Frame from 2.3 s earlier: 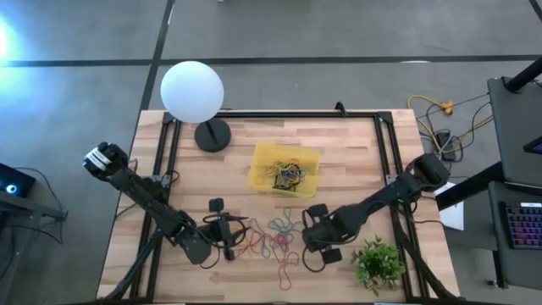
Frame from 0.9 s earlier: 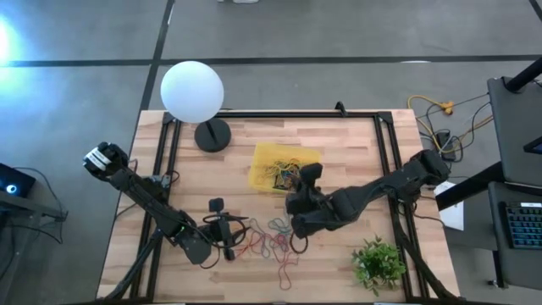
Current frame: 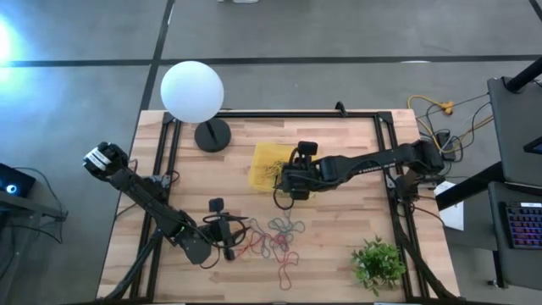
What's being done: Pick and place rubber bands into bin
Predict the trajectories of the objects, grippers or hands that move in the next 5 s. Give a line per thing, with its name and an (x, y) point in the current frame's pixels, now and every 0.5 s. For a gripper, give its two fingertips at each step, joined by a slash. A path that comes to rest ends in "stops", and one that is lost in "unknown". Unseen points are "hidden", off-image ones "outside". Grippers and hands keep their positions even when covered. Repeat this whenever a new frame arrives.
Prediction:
red rubber band: (262, 242) (262, 242) (262, 242) (262, 242) (262, 242) (262, 242) (262, 242) (263, 241) (265, 234) (269, 217) (277, 191)
robot's left gripper: (248, 218)/(250, 226) (249, 234)/(249, 241) (249, 244)/(248, 251) (256, 243)/(255, 247) (258, 240)/(258, 244) (256, 240)/(256, 244) (254, 241)/(254, 244) (257, 240)/(257, 240) (262, 226)/(262, 226) (263, 202)/(263, 202) (269, 174)/(269, 174)
robot's right gripper: (294, 165)/(294, 164) (292, 191)/(291, 183) (305, 231)/(303, 225) (311, 232)/(310, 227) (317, 231)/(316, 226) stops

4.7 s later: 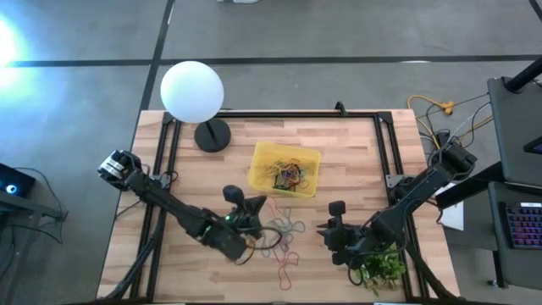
red rubber band: (272, 208) (280, 179) (281, 174) (272, 172) stops
red rubber band: (243, 247) (243, 247) (243, 247) (243, 247) (243, 247) (243, 247) (245, 246) (247, 244) (251, 234) (262, 195) (274, 167)
robot's left gripper: (266, 194)/(266, 194) (272, 163)/(272, 163) (274, 156)/(275, 159) (267, 187)/(267, 194) (250, 221)/(249, 228) (255, 236)/(255, 243) (256, 238)/(256, 245) (259, 239)/(259, 239) (268, 220)/(268, 220) (265, 173)/(265, 173) (271, 153)/(271, 153)

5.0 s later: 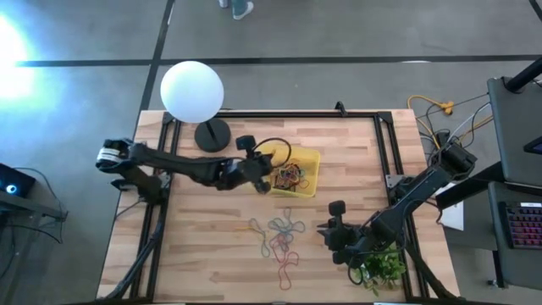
yellow rubber band: (246, 229) (246, 229) (246, 229) hidden hidden hidden hidden hidden hidden (271, 179) (274, 168)
robot's left gripper: (271, 153)/(271, 153) (277, 152)/(277, 152) (279, 156)/(281, 162) (260, 193)/(260, 200) (251, 219)/(251, 226) (247, 223)/(247, 230) (246, 229)/(246, 231) (248, 228)/(248, 228) (259, 209)/(259, 209) (272, 179)/(272, 179) (271, 156)/(271, 156)

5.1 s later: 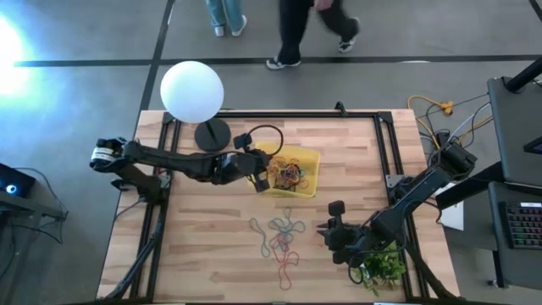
robot's left gripper: (271, 155)/(271, 155) (270, 154)/(273, 162) (258, 207)/(257, 216) (255, 217)/(253, 226) (256, 212)/(255, 221) (255, 215)/(255, 224) (252, 221)/(252, 227) (245, 226)/(245, 230) (244, 227)/(244, 227) (250, 224)/(250, 224) (255, 212)/(255, 212)

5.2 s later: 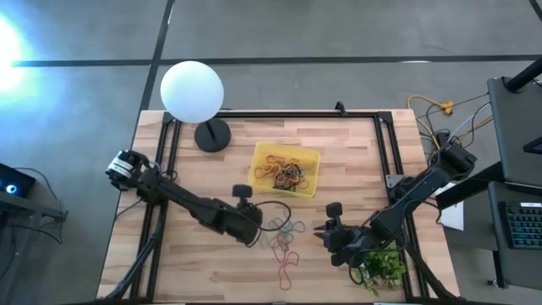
blue rubber band: (263, 233) (265, 223) (271, 187) (272, 167) (273, 170) stops
robot's left gripper: (258, 209)/(258, 209) (266, 200)/(266, 200) (266, 169)/(266, 169) (272, 151)/(272, 151) (273, 158)/(273, 158) (272, 153)/(274, 160) (274, 160)/(275, 168) (266, 213)/(264, 221) (267, 243)/(265, 252) (277, 255)/(275, 264) (282, 254)/(281, 263)
robot's right gripper: (314, 232)/(314, 229) (314, 232)/(314, 229) (314, 232)/(314, 229) (314, 232)/(314, 229) (315, 231)/(315, 228) (315, 231)/(314, 229) (311, 233)/(310, 230) (301, 237)/(300, 234) (296, 249)/(295, 246) (299, 245)/(298, 242) (306, 238)/(305, 235)

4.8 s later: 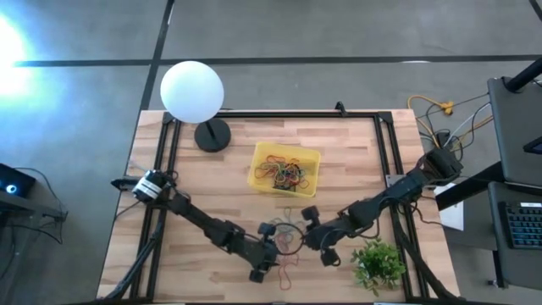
red rubber band: (279, 247) (279, 247) (279, 247) (281, 245) (280, 195) (283, 172) stops
robot's left gripper: (281, 255)/(279, 264) (284, 256)/(283, 264) (285, 258)/(284, 261) (286, 253)/(286, 253) (283, 201)/(283, 201) (284, 160)/(284, 160) (283, 159)/(283, 161) (275, 167)/(276, 174) (259, 212)/(259, 220) (251, 218)/(253, 226) (250, 217)/(251, 225)
robot's right gripper: (301, 243)/(300, 240) (308, 234)/(307, 231) (307, 233)/(307, 230) (308, 233)/(307, 230) (308, 233)/(307, 230) (308, 233)/(307, 230) (308, 233)/(307, 230) (303, 238)/(302, 235) (298, 258)/(296, 256) (290, 242)/(288, 237) (287, 242)/(285, 236)

